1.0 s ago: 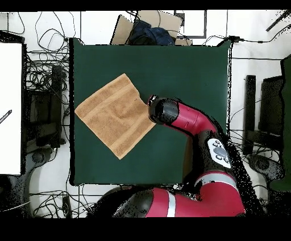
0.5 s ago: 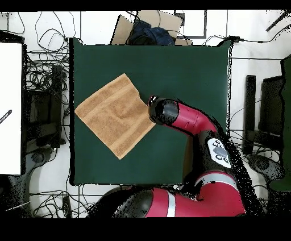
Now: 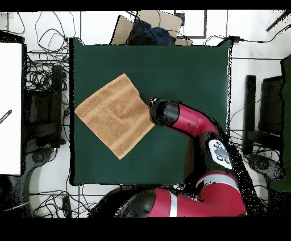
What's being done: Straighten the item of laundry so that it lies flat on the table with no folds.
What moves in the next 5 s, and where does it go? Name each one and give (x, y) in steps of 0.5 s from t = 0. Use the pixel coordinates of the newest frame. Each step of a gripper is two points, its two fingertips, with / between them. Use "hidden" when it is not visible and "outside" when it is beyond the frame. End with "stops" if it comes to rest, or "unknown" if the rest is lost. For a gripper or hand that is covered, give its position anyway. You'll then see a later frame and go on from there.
robot gripper: (160, 108)/(157, 118) (158, 111)/(156, 120) (156, 113)/(153, 123) (154, 115)/(152, 125) (153, 117)/(151, 126) (153, 118)/(151, 126) (153, 119)/(150, 127) (152, 118)/(150, 126) (151, 119)/(150, 125) (151, 121)/(150, 123) (154, 121)/(153, 123)

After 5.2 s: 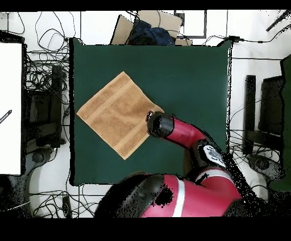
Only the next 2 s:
tan towel: (123, 115) (142, 116) (145, 117) stops
robot gripper: (156, 121)/(155, 124) (177, 123)/(176, 126) (181, 124)/(180, 128) (182, 121)/(179, 128) (186, 116)/(183, 125)

